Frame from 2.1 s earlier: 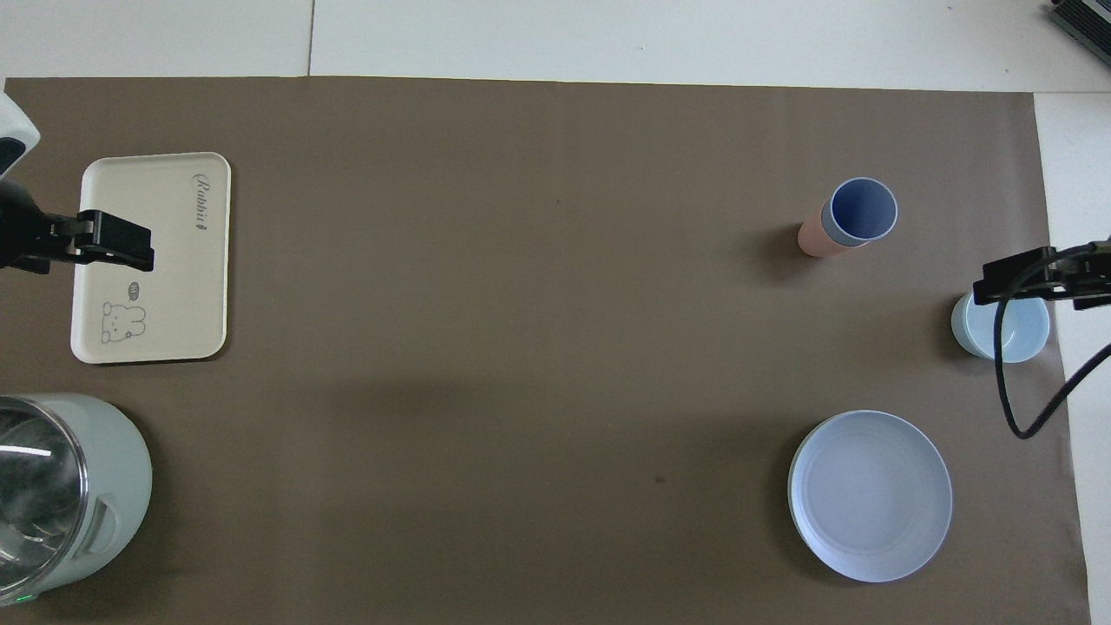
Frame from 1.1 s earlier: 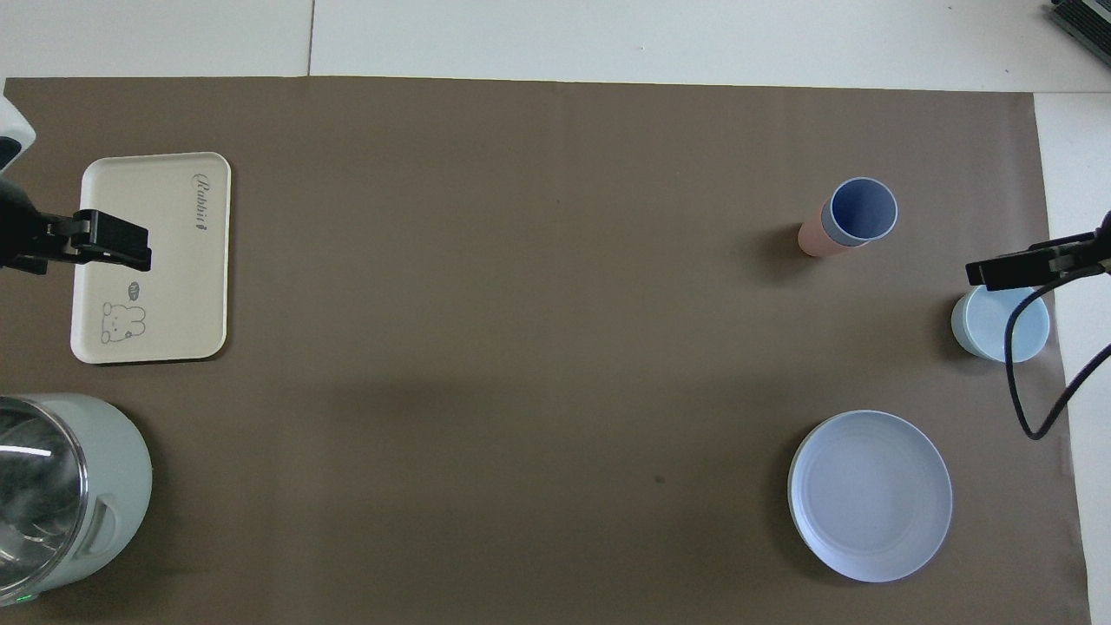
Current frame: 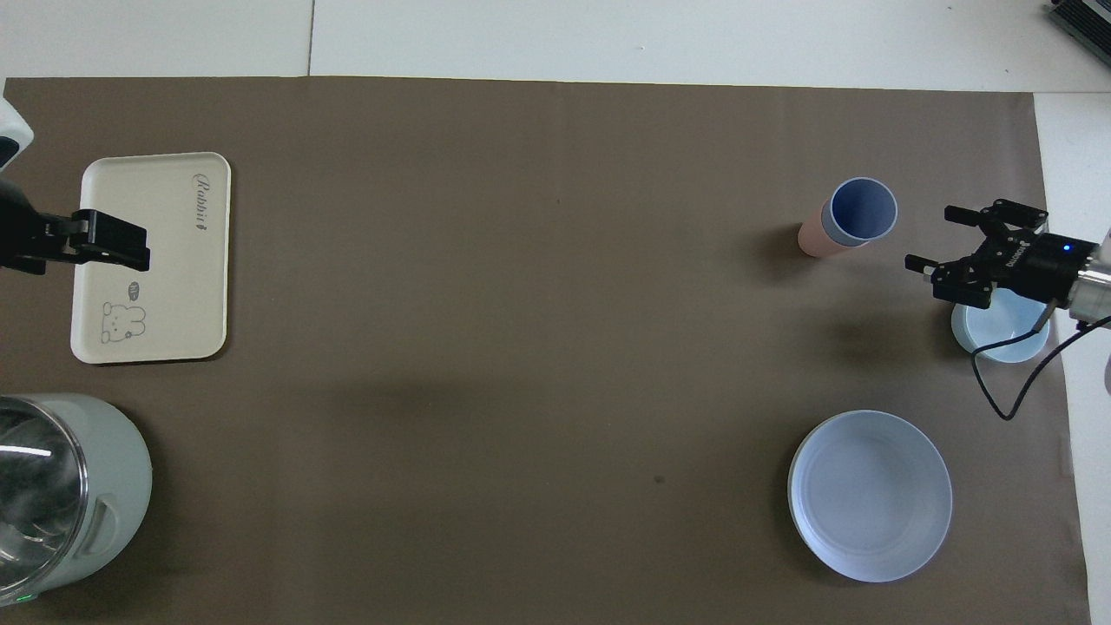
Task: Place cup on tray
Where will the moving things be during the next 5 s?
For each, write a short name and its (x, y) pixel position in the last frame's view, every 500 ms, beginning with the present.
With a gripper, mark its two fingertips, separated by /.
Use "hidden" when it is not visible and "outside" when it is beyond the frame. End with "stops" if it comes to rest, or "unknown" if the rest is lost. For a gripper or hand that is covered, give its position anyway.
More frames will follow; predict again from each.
blue cup: (847, 217) (847, 217) (847, 217) (847, 217) (847, 217) (847, 217) (847, 215) (843, 195) (818, 187) (733, 200) (682, 223)
pink cup: (835, 226) (835, 226) (835, 226) (835, 226) (835, 226) (834, 226) (833, 224) (835, 209) (815, 202) (745, 212) (702, 233)
robot's left gripper: (138, 259)/(39, 263) (138, 259)/(39, 263) (138, 259)/(39, 263) (138, 259)/(39, 263) (138, 259)/(39, 263) (138, 259)/(39, 263) (139, 259)/(40, 263) (151, 261)/(53, 264) (226, 272)/(140, 275) (501, 231)/(439, 265) (623, 190)/(578, 238)
robot's right gripper: (943, 212)/(906, 257) (895, 215)/(862, 258) (870, 204)/(836, 247) (868, 202)/(833, 246) (861, 202)/(827, 245) (856, 199)/(821, 242) (851, 197)/(820, 235) (846, 173)/(812, 216) (823, 174)/(785, 222) (724, 192)/(682, 246) (706, 204)/(669, 264)

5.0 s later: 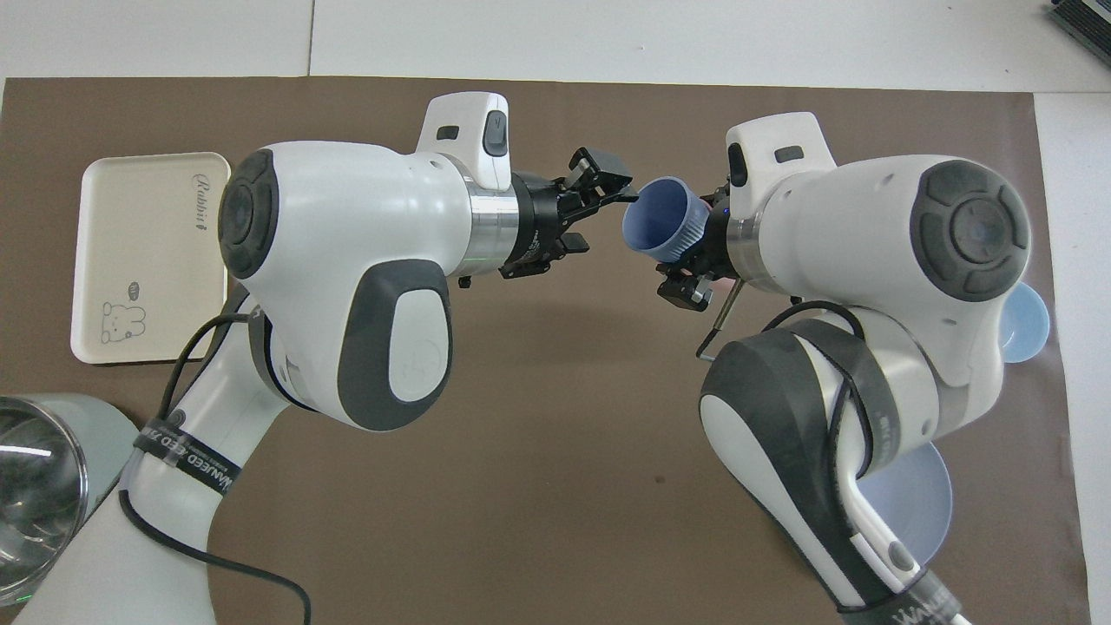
blue cup: (679, 224) (679, 224) (691, 213) (683, 203) (606, 162) (387, 139) (188, 192) (105, 237) (113, 232) (116, 223) (116, 220)
pink cup: (700, 234) (700, 234) (708, 227) (708, 224) (708, 223) (725, 199) (781, 165) (820, 170) (817, 191) (813, 205) (812, 208)
robot's left gripper: (626, 189)/(582, 237) (642, 197)/(615, 227) (643, 220)/(640, 224) (639, 213)/(636, 216) (534, 151)/(531, 155) (354, 117)/(350, 120) (111, 190)/(107, 191) (57, 230)/(53, 230) (70, 216)/(66, 217) (94, 212)/(62, 220) (65, 213)/(2, 221)
robot's right gripper: (705, 205)/(668, 265) (706, 204)/(670, 264) (715, 198)/(678, 258) (716, 194)/(678, 255) (708, 199)/(671, 259) (742, 165)/(697, 219) (802, 132)/(756, 175) (835, 146)/(792, 179) (847, 168)/(806, 203) (831, 184)/(790, 219) (836, 185)/(789, 225)

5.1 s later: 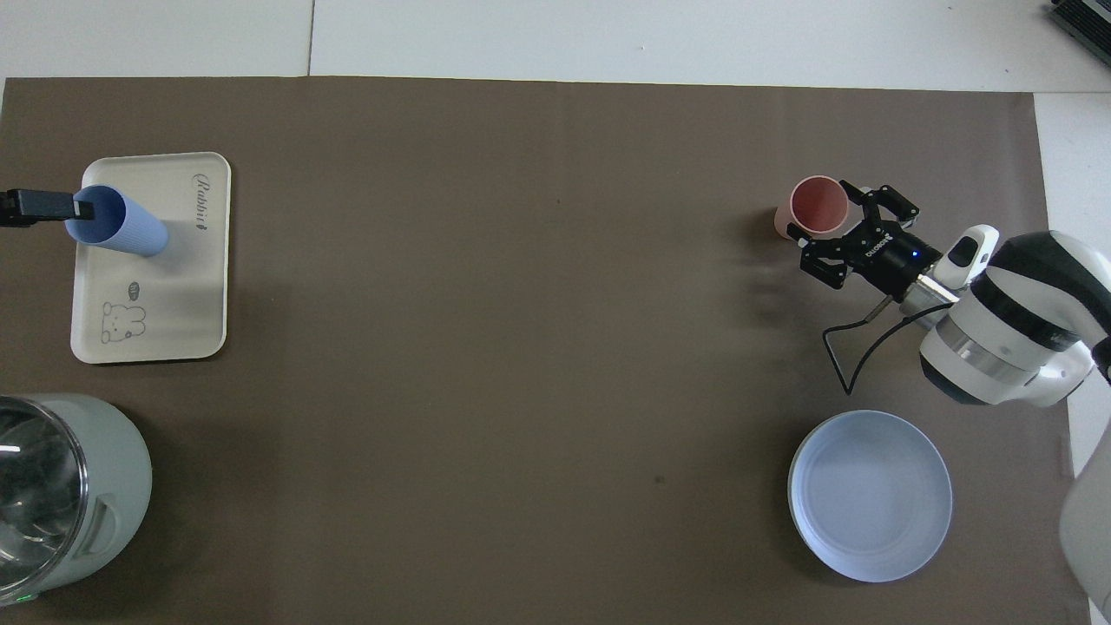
robot's left gripper: (51, 219)/outside (53, 283)/outside (118, 251)/(13, 239) (111, 281)/(14, 279) stops
robot's right gripper: (836, 184)/(789, 224) (844, 170)/(788, 206) (838, 168)/(779, 209) (851, 153)/(796, 205) (877, 157)/(825, 212) (950, 214)/(886, 252) (1016, 285)/(935, 295) (1104, 311)/(1008, 317) (1095, 315)/(1001, 321) (1108, 310)/(1010, 317) (1092, 312)/(997, 315)

